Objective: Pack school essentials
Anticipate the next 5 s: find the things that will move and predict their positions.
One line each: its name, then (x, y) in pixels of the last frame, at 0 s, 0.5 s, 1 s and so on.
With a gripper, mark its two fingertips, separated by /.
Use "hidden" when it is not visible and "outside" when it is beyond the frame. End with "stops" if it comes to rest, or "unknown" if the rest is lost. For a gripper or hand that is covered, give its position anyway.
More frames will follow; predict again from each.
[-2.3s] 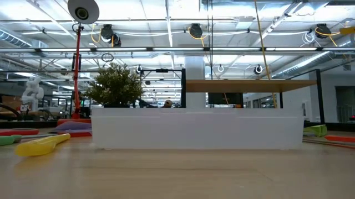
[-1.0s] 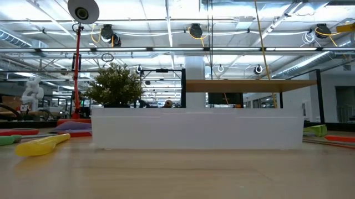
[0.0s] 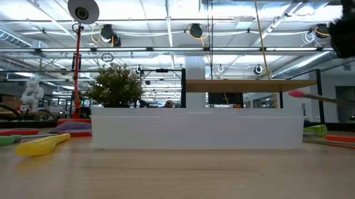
pencil with pink eraser cap: (338, 101) (293, 89) (248, 77) (211, 69) (212, 79) (214, 86) hidden hidden hidden hidden hidden
robot's left gripper: outside outside outside outside outside outside outside outside (92, 15)/(90, 14) (38, 41)/(9, 30) (47, 113)/(4, 119)
robot's right gripper: outside (267, 70)/(266, 72) (222, 70)/(222, 72) (218, 83)/(217, 84) (221, 87)/(220, 88) (226, 101)/(225, 102) (227, 102)/(225, 103) (224, 97)/(219, 98) (237, 78)/(231, 82) (239, 66)/(234, 73) (248, 64)/(241, 72)

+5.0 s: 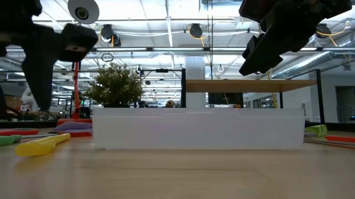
yellow highlighter: (43, 145) (43, 145) (54, 143) (55, 113) (75, 55) (104, 2) hidden hidden hidden hidden (220, 15)
robot's left gripper: (47, 113)/(4, 119) (69, 138)/(36, 148) (55, 145)/(43, 148) (49, 140)/(39, 143) (78, 46)/(70, 46) outside outside outside outside outside outside
robot's right gripper: (248, 64)/(241, 72) (253, 68)/(246, 76) (260, 65)/(252, 74) (260, 65)/(252, 74) (240, 53)/(234, 61) outside outside outside outside outside (226, 51)/(225, 54)

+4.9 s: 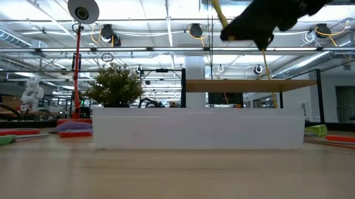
yellow highlighter: (220, 12) (223, 28) (227, 43) (229, 50) (229, 50) (222, 59) (212, 74) (209, 85) (208, 91) hidden hidden
robot's left gripper: outside (183, 14)/outside (204, 32)/(205, 25) (207, 27)/(207, 22) (205, 29)/(205, 26) (204, 31)/(204, 28) (192, 45)/(192, 43) (175, 58)/(176, 56) (186, 82)/(187, 82) (181, 93)/(182, 94) (177, 63)/(178, 59)
robot's right gripper: (222, 36)/(222, 38) (242, 77)/(241, 79) (253, 83)/(251, 84) (252, 83)/(251, 84) (252, 82)/(250, 83) (261, 85)/(251, 91) (287, 42)/(272, 59) (291, 18)/(274, 37) stops

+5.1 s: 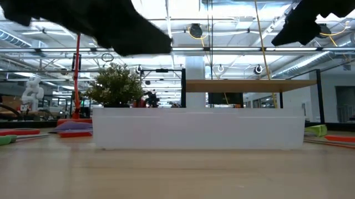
blue-handled scissors: (349, 145) (349, 145) (349, 145) (349, 145) (349, 145) (351, 145) (348, 145) (346, 144) (349, 142) (343, 109) (299, 71)
robot's left gripper: (171, 48)/(171, 41) (136, 25)/(127, 13) (131, 25)/(122, 12) (134, 26)/(125, 15) (135, 27)/(127, 16) (137, 22)/(129, 10) (137, 21)/(129, 8) (137, 22)/(128, 9) (137, 22)/(128, 9) (137, 22)/(128, 9) (144, 27)/(139, 18)
robot's right gripper: (290, 20)/(275, 41) outside outside outside outside outside outside outside outside outside (354, 37)/(349, 45)

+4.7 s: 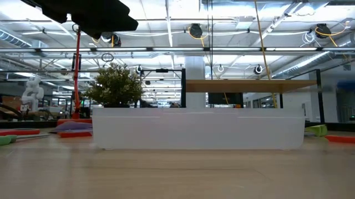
blue-handled scissors: (338, 88) (273, 60) (227, 61) (214, 94) (219, 109) (231, 129) (239, 140) stops
green-handled scissors: (8, 139) (8, 139) (8, 139) (8, 139) (8, 139) (8, 139) (8, 139) (8, 139) (8, 139) (8, 134) (14, 130)
robot's left gripper: (136, 23)/(127, 12) (144, 5)/outside outside outside outside (85, 19)/(74, 4) outside outside outside outside outside
robot's right gripper: outside (305, 32)/(301, 39) (248, 74)/(244, 77) (249, 113)/(244, 115) (252, 116)/(242, 119) (248, 53)/(233, 65) (263, 18)/(247, 37) outside outside outside outside

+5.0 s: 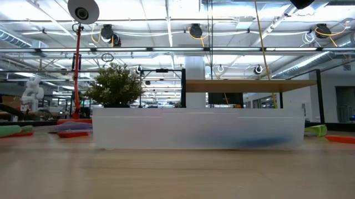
blue-handled scissors: (239, 140) (239, 140) (239, 140) (239, 140) (239, 140) (239, 140) (239, 140) (239, 140) (243, 141) (248, 141) (249, 141)
green-handled scissors: (14, 130) (60, 93) (106, 56) (149, 44) (184, 83) (202, 107) (195, 120) (188, 133) (190, 138) (195, 138) (196, 138)
translucent white plastic box: (199, 129) (199, 129) (199, 129) (199, 129) (199, 129) (199, 129) (198, 129) (198, 129) (202, 129) (208, 128) (208, 128)
robot's left gripper: outside outside (68, 43)/(64, 44) (122, 68)/(120, 69) (147, 99)/(143, 100) (146, 116)/(139, 119) (143, 115)/(130, 119) (165, 84)/(156, 87) (137, 71)/(132, 72) (142, 70)/(139, 71) (84, 79)/(75, 78)
robot's right gripper: outside outside outside outside outside outside outside (272, 53)/(264, 59) (241, 101)/(241, 101) (230, 122)/(230, 122) (239, 56)/(239, 56)

